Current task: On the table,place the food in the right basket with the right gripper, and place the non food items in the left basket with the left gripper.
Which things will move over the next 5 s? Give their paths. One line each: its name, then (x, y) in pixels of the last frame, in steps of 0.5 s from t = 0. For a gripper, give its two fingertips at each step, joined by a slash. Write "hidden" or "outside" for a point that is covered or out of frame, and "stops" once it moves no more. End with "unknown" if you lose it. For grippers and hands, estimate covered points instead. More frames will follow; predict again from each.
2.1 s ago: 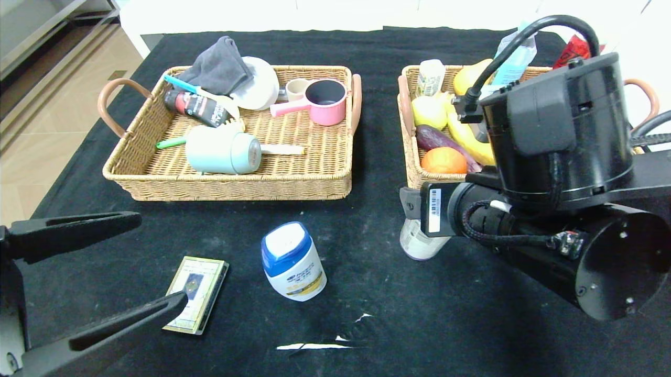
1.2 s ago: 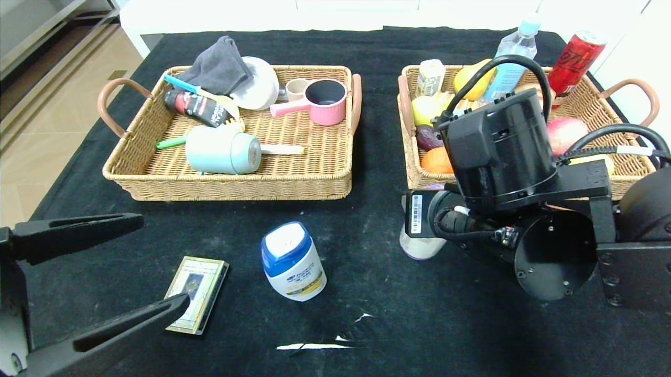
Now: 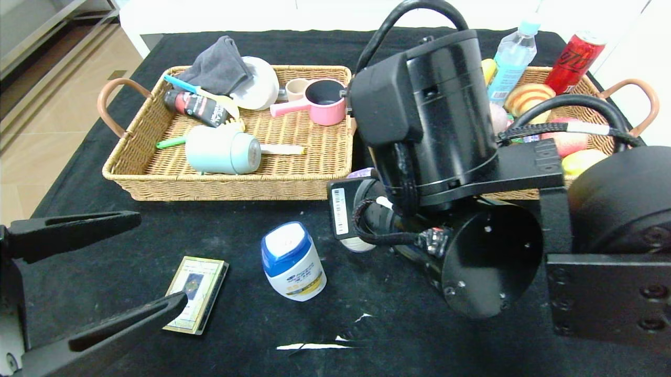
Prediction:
purple bag roll with white label: (360, 209) (344, 218) stops
left gripper: (141, 218)/(187, 298) (133, 216)/(179, 299) (133, 217)/(179, 300) (135, 218)/(183, 298) (139, 217)/(188, 294) (149, 214)/(204, 278) (148, 206)/(209, 260) (167, 226)/(215, 299) (198, 236)/(246, 309) (232, 244)/(283, 310) (255, 242)/(303, 301)
right gripper: (329, 192)/(377, 182) (313, 203)/(361, 194) (309, 204)/(366, 190) (317, 195)/(381, 179) (334, 180)/(400, 163) (382, 183)/(451, 162) (472, 223)/(521, 188) (503, 234)/(545, 195) (501, 238)/(543, 199) (492, 242)/(535, 203) (492, 243)/(535, 204)

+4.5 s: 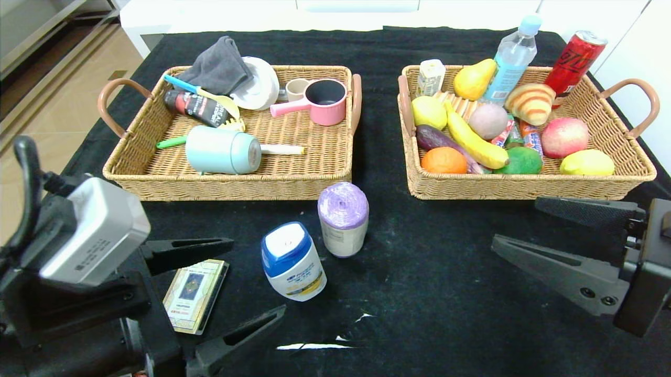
white shampoo bottle with blue cap: (294, 262) (294, 262) (294, 262) (294, 262) (294, 262) (293, 262) (290, 263) (268, 254) (222, 197) (196, 130) (205, 97)
left gripper: (234, 244)/(285, 310) (256, 242)/(305, 301) (279, 240)/(324, 291) (285, 242)/(331, 289) (287, 252)/(318, 279) (286, 256)/(312, 276) (284, 258)/(309, 277) (260, 248)/(288, 267) (213, 195)/(249, 211) (194, 134)/(228, 145) (205, 98)/(233, 108)
right gripper: (492, 242)/(535, 203) (492, 243)/(535, 204) (493, 245)/(535, 204) (490, 246)/(532, 205) (488, 249)/(531, 207) (484, 253)/(527, 211) (483, 253)/(526, 211) (483, 252)/(526, 210) (483, 252)/(526, 210) (486, 251)/(528, 209) (496, 249)/(537, 204)

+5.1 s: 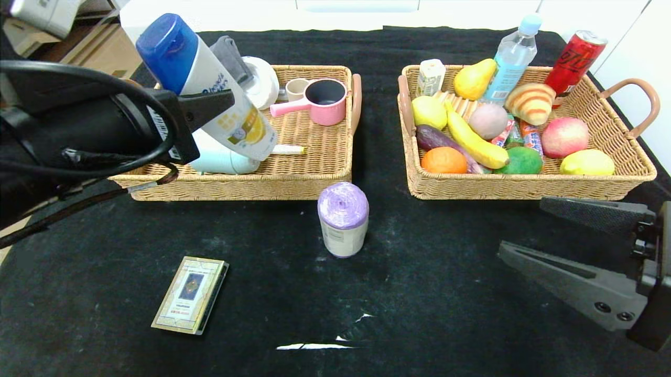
white shampoo bottle with blue cap: (208, 88) (253, 81) (286, 84) (302, 95) (315, 106) stops
left gripper: (208, 88)/(234, 98) (251, 80)/(273, 89) (283, 83)/(303, 91) (296, 87)/(314, 95) (307, 90)/(322, 99) (305, 102)/(330, 121) (301, 115)/(338, 145) (297, 129)/(346, 169) (312, 147)/(358, 184) (329, 164)/(370, 199) (346, 182)/(382, 214)
right gripper: (499, 248)/(540, 203) (504, 247)/(545, 201) (508, 244)/(548, 199) (508, 244)/(548, 199) (507, 245)/(548, 199) (510, 243)/(551, 197) (513, 241)/(554, 196) (517, 239)/(557, 194) (520, 237)/(559, 192) (524, 235)/(562, 190) (527, 232)/(565, 188)

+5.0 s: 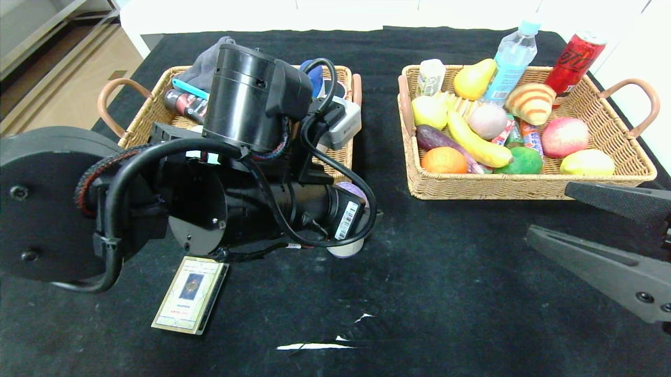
purple bag roll with white label: (343, 220) (343, 220) (341, 218) (341, 218) (341, 214) (331, 202) (314, 181) (286, 137) (273, 115) (273, 115) (276, 122)
left gripper: (346, 182)/(382, 214) (338, 193)/(370, 229) (340, 203)/(362, 223) (340, 203)/(362, 223) (340, 199)/(362, 218) (331, 185)/(355, 203) (314, 160)/(342, 177) (289, 119)/(313, 133) (277, 99)/(299, 111) (276, 99)/(297, 113) (272, 100)/(299, 119)
right gripper: (527, 232)/(565, 188) (526, 233)/(565, 188) (526, 234)/(564, 189) (523, 237)/(562, 192) (522, 238)/(561, 192) (522, 240)/(560, 194) (521, 242)/(559, 195) stops

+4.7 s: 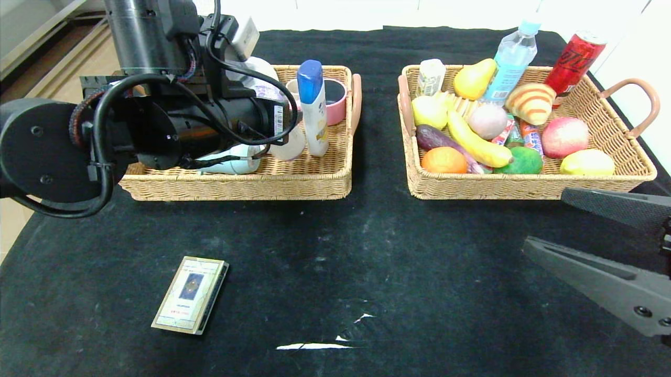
purple bag roll with white label: (274, 116) (278, 128) (282, 139) stops
left gripper: (276, 101)/(297, 115) (269, 99)/(301, 122) (262, 98)/(305, 129) (216, 137)/(265, 177) (187, 192)/(238, 237) (175, 237)/(223, 279) (174, 254)/(220, 291) (179, 258)/(226, 292) (184, 262)/(232, 294) (186, 265)/(233, 294) (192, 274)/(224, 293)
right gripper: (523, 244)/(561, 195) (522, 247)/(559, 197) (520, 250)/(558, 199) (517, 257)/(556, 203) (516, 261)/(554, 205) stops

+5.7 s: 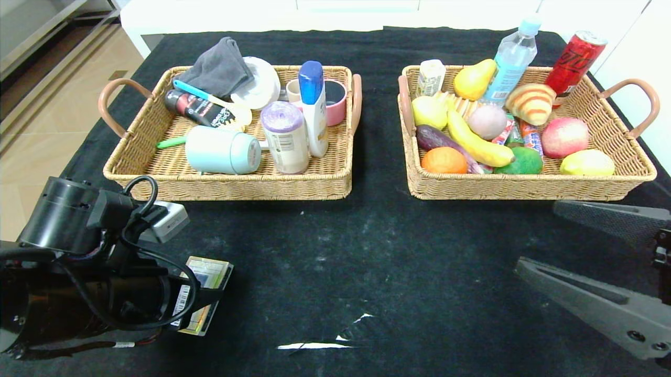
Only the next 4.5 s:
flat gold card box: (195, 295) (195, 288) (190, 238) (192, 164) (203, 129) (214, 112) (225, 94) (229, 103) (233, 111) (236, 116)
left gripper: (193, 275)/(222, 293) (193, 268)/(222, 286) (190, 221)/(219, 237) (194, 153)/(221, 164) (205, 119)/(230, 128) (217, 102)/(240, 111) (229, 85)/(251, 93) (226, 82)/(255, 96) (224, 79)/(259, 98) (221, 76)/(260, 99)
right gripper: (515, 265)/(554, 207) (516, 265)/(554, 207) (520, 265)/(556, 207) (524, 263)/(559, 205) (526, 264)/(561, 205) (525, 265)/(560, 206) (524, 267)/(559, 207) (525, 269)/(559, 208) stops

